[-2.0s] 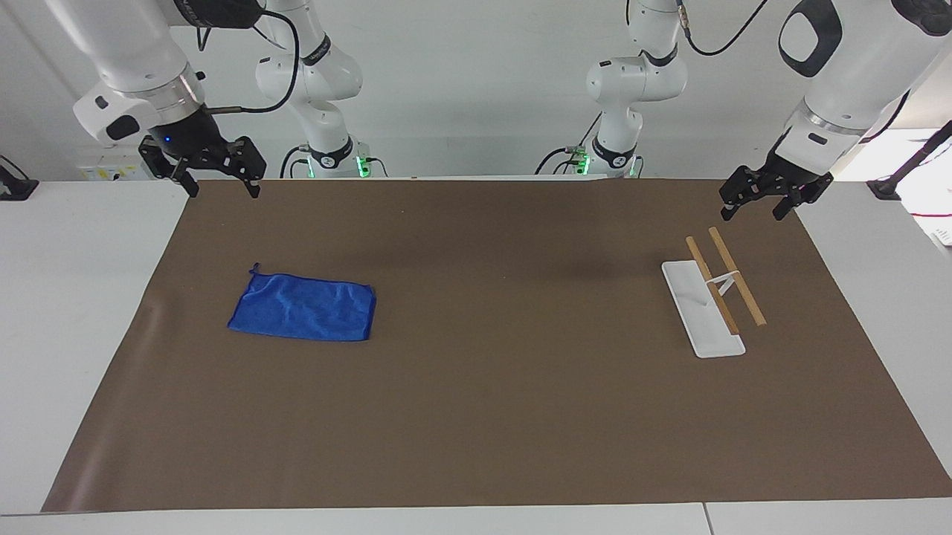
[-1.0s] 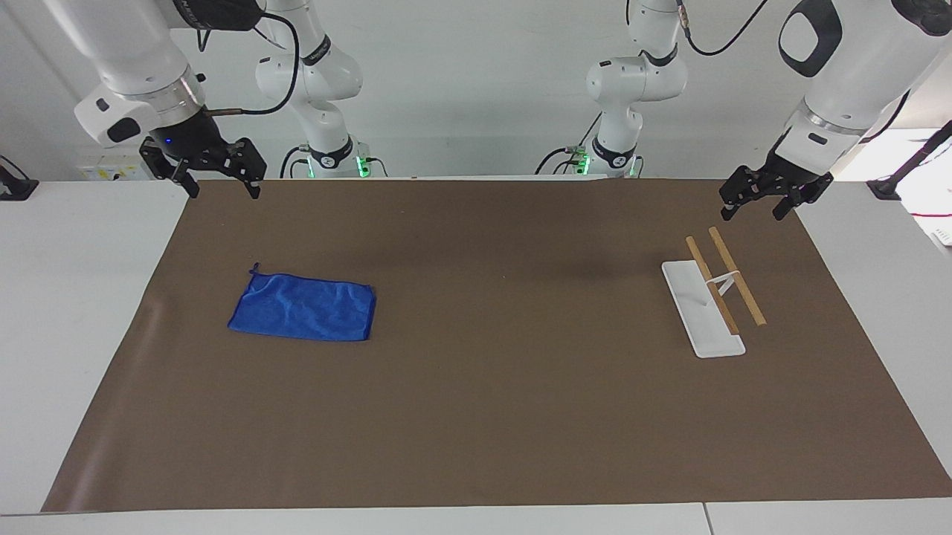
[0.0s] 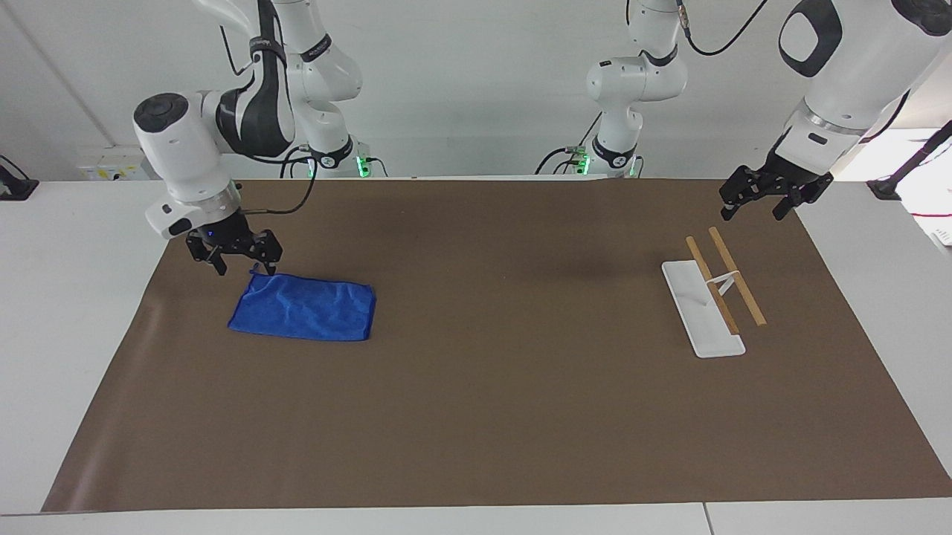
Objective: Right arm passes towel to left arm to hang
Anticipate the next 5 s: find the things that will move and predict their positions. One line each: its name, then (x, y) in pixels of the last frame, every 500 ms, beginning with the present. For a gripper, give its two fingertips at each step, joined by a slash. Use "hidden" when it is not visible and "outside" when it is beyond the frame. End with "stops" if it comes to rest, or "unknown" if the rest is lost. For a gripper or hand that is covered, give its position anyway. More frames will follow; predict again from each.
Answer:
blue towel: (303, 308) (303, 308) (303, 308) (305, 309) (308, 314) (324, 309) (428, 289) (516, 267) (556, 244) (569, 239) (571, 237)
robot's left gripper: (727, 216)/(775, 215) (727, 216)/(775, 215) (727, 216)/(775, 215) (727, 216)/(775, 215) (727, 216)/(775, 215) (727, 216)/(775, 215) (726, 216)/(774, 216) (687, 227)/(728, 218) (627, 249)/(644, 226) (605, 258)/(599, 225) (608, 262)/(593, 229)
robot's right gripper: (225, 272)/(271, 273) (251, 300)/(293, 299) (258, 305)/(299, 304) (271, 311)/(297, 311) (280, 309)/(283, 309) (317, 283)/(319, 283) (430, 274)/(431, 273) (508, 248)/(509, 248) (553, 225)/(553, 226) (564, 226)/(564, 227) (571, 220)/(571, 221)

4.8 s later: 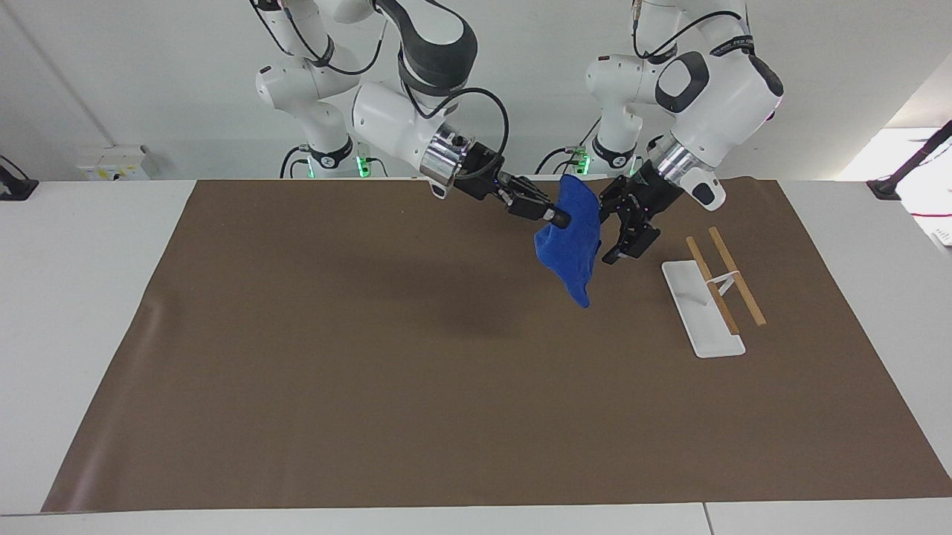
blue towel: (570, 238) (574, 236) (573, 240) (572, 244) (588, 264) (622, 283) (669, 281) (729, 282) (740, 279) (741, 281) (731, 288)
robot's left gripper: (607, 260)/(594, 227) (602, 267)/(586, 235) (597, 269)/(594, 264) (611, 269)/(611, 268) (616, 268)/(615, 267) (655, 268)/(654, 267) (717, 270)/(716, 269) (790, 259)/(789, 258) (814, 256)/(813, 255) (813, 257)/(812, 256) (805, 260)/(800, 255)
robot's right gripper: (568, 222)/(568, 223) (572, 220)/(572, 221) (564, 224)/(564, 225) (558, 230)/(558, 231) (528, 249)/(532, 251) (435, 298)/(461, 290) (314, 297)/(358, 292) (253, 250)/(305, 248) (202, 196)/(257, 199) stops

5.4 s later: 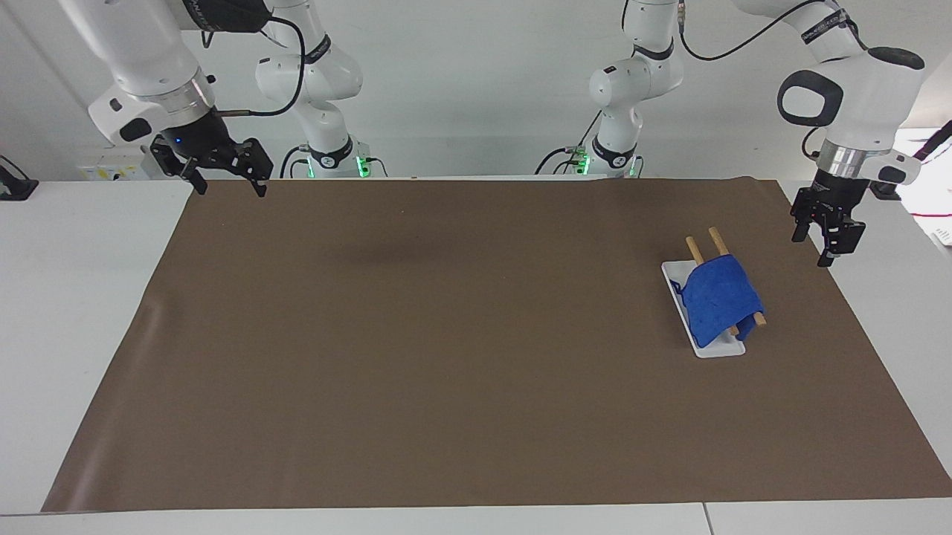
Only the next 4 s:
robot's left gripper: (822, 263)/(799, 242) (825, 258)/(808, 231) (760, 264)/(784, 246) (719, 248)/(762, 241) (733, 212)/(782, 209) (726, 206)/(775, 204) stops

